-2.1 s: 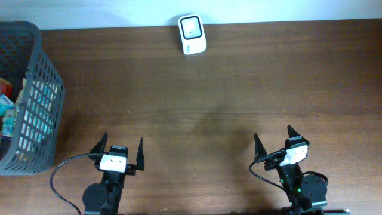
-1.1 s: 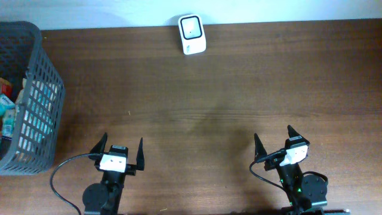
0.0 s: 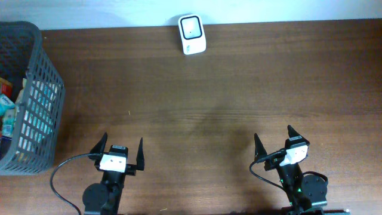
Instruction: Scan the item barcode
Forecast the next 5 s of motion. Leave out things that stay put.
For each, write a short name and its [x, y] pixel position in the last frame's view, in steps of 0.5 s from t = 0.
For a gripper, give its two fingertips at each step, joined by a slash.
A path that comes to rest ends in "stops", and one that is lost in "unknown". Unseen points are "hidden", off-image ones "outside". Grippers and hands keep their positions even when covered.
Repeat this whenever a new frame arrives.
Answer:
white tube with gold cap: hidden hidden hidden hidden hidden hidden hidden hidden hidden [14, 43] [104, 45]
teal wipes pouch: [4, 105] [4, 105] [4, 105] [4, 105] [4, 105] [4, 105] hidden hidden hidden hidden [9, 123]
robot's left gripper: [108, 134]/[141, 139] [96, 120]/[133, 126] [111, 79]/[145, 88] [119, 65]/[149, 68] outside outside outside/[19, 118] [20, 132]/[27, 129] [17, 109]/[17, 108] [1, 24]/[1, 24] [108, 37]/[108, 37]

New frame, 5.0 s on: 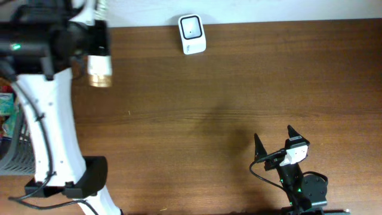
white tube with gold cap: [100, 43] [159, 76] [203, 111] [222, 114] [241, 117] [248, 118] stops
robot's left gripper: [102, 34]/[102, 35] [161, 79]/[162, 79] [206, 106]/[206, 106] [230, 105]/[230, 105] [226, 114]/[252, 111] [161, 61]/[193, 58] [3, 70]/[36, 46] outside [14, 126]/[33, 110] [32, 123]/[46, 115] [38, 116]/[38, 116]

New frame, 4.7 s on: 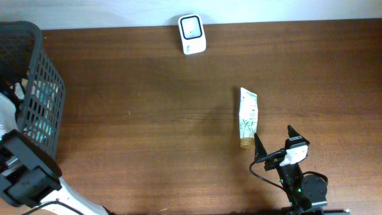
teal wipes pouch: hidden hidden hidden hidden [208, 119] [220, 130] stops
robot's left gripper: [35, 119]/[44, 114] [24, 103]/[24, 103] [30, 65]/[30, 65] [172, 97]/[172, 97] [208, 109]/[208, 109] [202, 117]/[229, 115] [106, 59]/[138, 48] outside/[25, 65] outside outside/[6, 104] outside/[19, 116]

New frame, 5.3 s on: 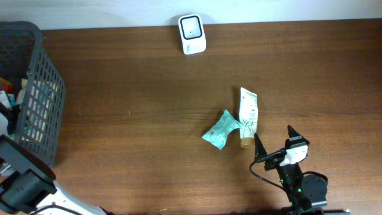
small teal tissue pack: hidden hidden hidden hidden [103, 89] [174, 114] [205, 121] [202, 121] stops
robot's left gripper: [11, 127]/[25, 121] [14, 126]/[24, 121] [19, 125]/[19, 125] outside [117, 83]/[117, 83] [190, 110]/[190, 110] [196, 109]/[214, 117] [72, 32]/[109, 26] outside outside/[8, 82] outside/[7, 92]

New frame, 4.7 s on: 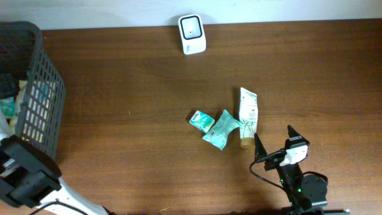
small teal tissue pack: [6, 106] [7, 106] hidden hidden hidden [170, 112] [178, 121] stops
robot's left gripper: outside/[7, 87] outside/[10, 98] [7, 103]/[7, 103] outside [106, 67]/[107, 67] [170, 111]/[170, 111] [169, 118]/[185, 114] [74, 58]/[98, 47] outside outside/[10, 85] outside/[25, 95]

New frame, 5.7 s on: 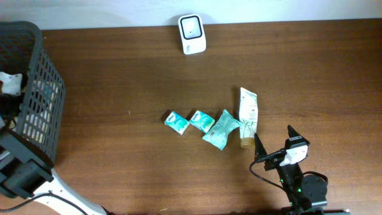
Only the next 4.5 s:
cream snack bag with blue edges: [23, 110] [21, 110] [20, 110] [19, 109] [25, 102] [57, 67] [96, 72] [140, 130] stops
robot's left gripper: [27, 108]/[49, 104] [39, 109]/[39, 109] [17, 106]/[29, 101] [35, 98]/[54, 96] [32, 95]/[32, 95] outside [115, 67]/[115, 67] [150, 116]/[157, 116] [109, 45]/[132, 44] outside

